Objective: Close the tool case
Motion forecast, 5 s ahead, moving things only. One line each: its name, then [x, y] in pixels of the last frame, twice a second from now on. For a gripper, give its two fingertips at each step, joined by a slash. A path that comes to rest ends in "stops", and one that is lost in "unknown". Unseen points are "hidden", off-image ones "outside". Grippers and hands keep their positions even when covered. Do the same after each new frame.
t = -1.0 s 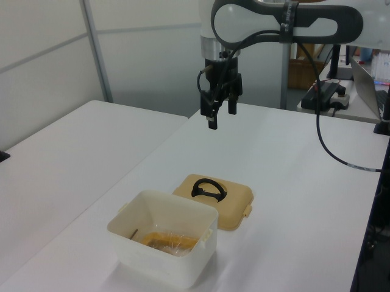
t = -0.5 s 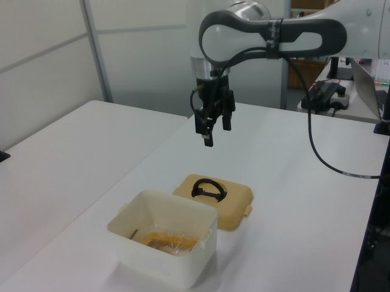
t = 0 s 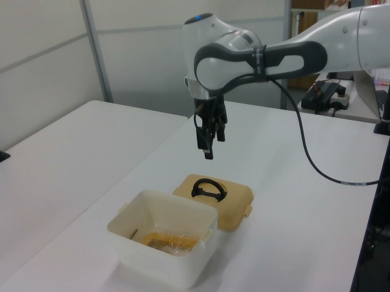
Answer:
tan lid with black handle: [211, 201] [211, 201] [211, 201] [211, 201] [211, 197] [222, 168] [218, 150] [196, 170] [176, 199] [165, 215] [164, 217]
gripper: [221, 142]/[210, 158] [224, 158]/[213, 174] [222, 171]/[213, 184] [216, 180]/[212, 186] [212, 184]/[211, 186] [223, 152]/[222, 154] [222, 127]/[220, 129] [198, 150]/[195, 152] [178, 180]/[176, 183] [166, 196]/[163, 198] [164, 197]/[161, 199]

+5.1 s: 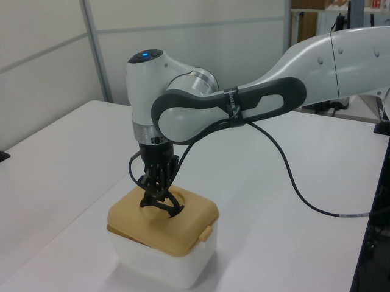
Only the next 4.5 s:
gripper: [164, 197]/[161, 199] [170, 189]/[155, 203] [178, 158]/[156, 175] [223, 112]/[202, 127] [248, 108]/[228, 124] stops

